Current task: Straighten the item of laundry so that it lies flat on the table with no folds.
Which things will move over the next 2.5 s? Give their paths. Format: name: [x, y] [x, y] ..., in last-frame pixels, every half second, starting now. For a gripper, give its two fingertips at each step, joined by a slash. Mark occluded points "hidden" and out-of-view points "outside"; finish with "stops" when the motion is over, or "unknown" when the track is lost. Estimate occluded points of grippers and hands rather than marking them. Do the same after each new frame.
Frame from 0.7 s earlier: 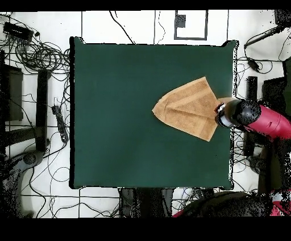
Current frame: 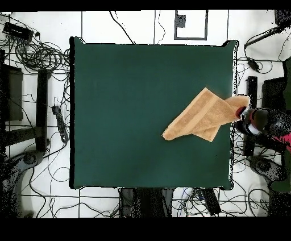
gripper: [240, 116]/[240, 116] [237, 107]/[237, 107] [229, 100]/[229, 100] [224, 95]/[224, 95] [212, 91]/[220, 94] [207, 90]/[215, 93]

